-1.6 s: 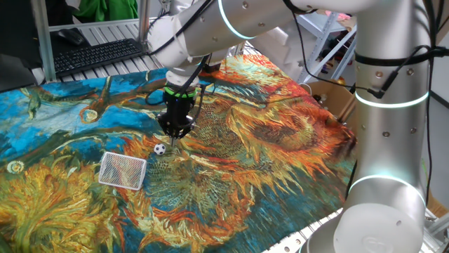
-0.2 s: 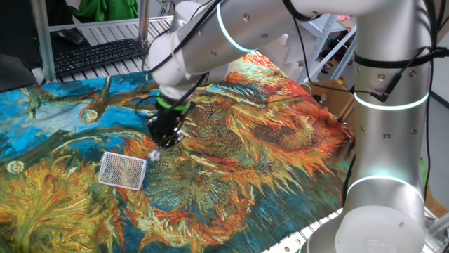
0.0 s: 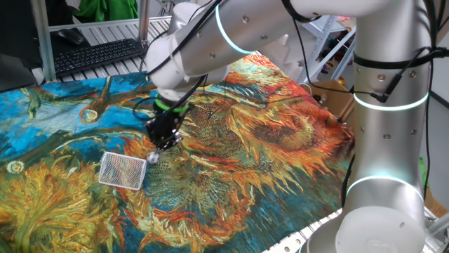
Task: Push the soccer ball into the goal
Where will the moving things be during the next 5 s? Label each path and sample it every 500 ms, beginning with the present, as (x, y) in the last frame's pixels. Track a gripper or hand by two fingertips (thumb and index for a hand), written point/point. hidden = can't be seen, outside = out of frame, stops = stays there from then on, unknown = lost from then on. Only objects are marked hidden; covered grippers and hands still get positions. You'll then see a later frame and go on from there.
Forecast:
gripper: (158, 155)/(158, 155) (156, 156)/(156, 156) (159, 158)/(159, 158) (166, 158)/(166, 158) (169, 167)/(169, 167) (168, 172)/(168, 172) (166, 173)/(166, 173) (161, 170)/(161, 170) (156, 164)/(156, 164) stops

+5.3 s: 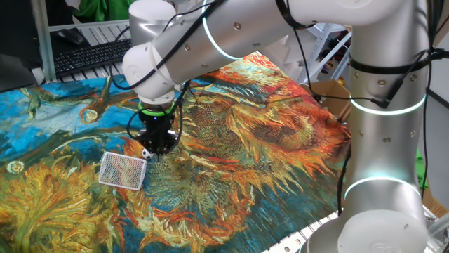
small black and white soccer ball: (147, 153) (147, 153) (147, 153) (147, 153) (147, 153) (147, 153) (143, 157) (139, 161) (136, 164) stops
gripper: (160, 161)/(160, 161) (163, 157)/(163, 157) (164, 152)/(164, 152) (162, 145)/(162, 145) (162, 144)/(162, 144) (158, 152)/(158, 152) (153, 158)/(153, 158) (150, 150)/(150, 150) (149, 150)/(149, 150) (147, 152)/(147, 152) (155, 141)/(155, 141)

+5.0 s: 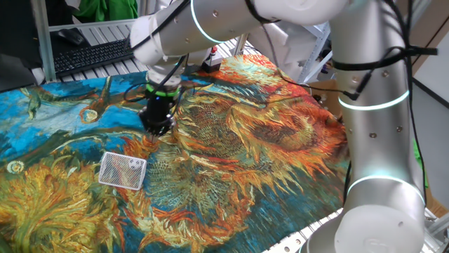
gripper: (155, 141)/(155, 141) (157, 141)/(157, 141) (157, 141)/(157, 141) (156, 141)/(156, 141) (157, 141)/(157, 141) (154, 142)/(154, 142) (150, 143)/(150, 143) (144, 152)/(144, 152) (141, 153)/(141, 153) (140, 155)/(140, 155) (135, 167)/(135, 167)

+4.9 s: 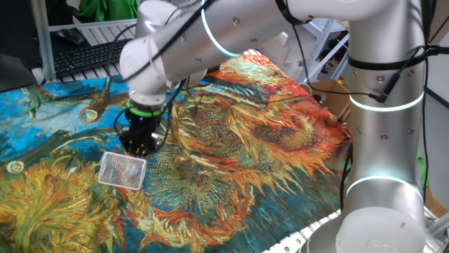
gripper: (137, 162)/(137, 162) (135, 164)/(135, 164) (136, 156)/(136, 156) (143, 152)/(143, 152) (159, 145)/(159, 145) (170, 135)/(170, 135) (171, 133)/(171, 133) (171, 133)/(171, 133) (171, 133)/(171, 133) (172, 133)/(172, 133) (190, 126)/(190, 126)

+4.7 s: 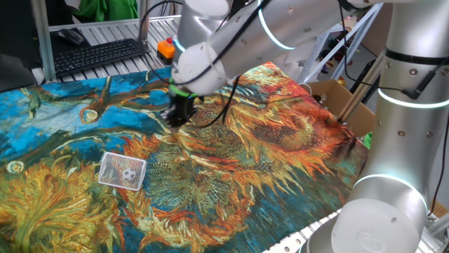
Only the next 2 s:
human hand: outside outside (66, 8)/(68, 13) (95, 22)/(103, 30) (112, 30)/(120, 37)
gripper: (174, 132)/(174, 132) (198, 124)/(198, 124) (216, 125)/(216, 125) stops

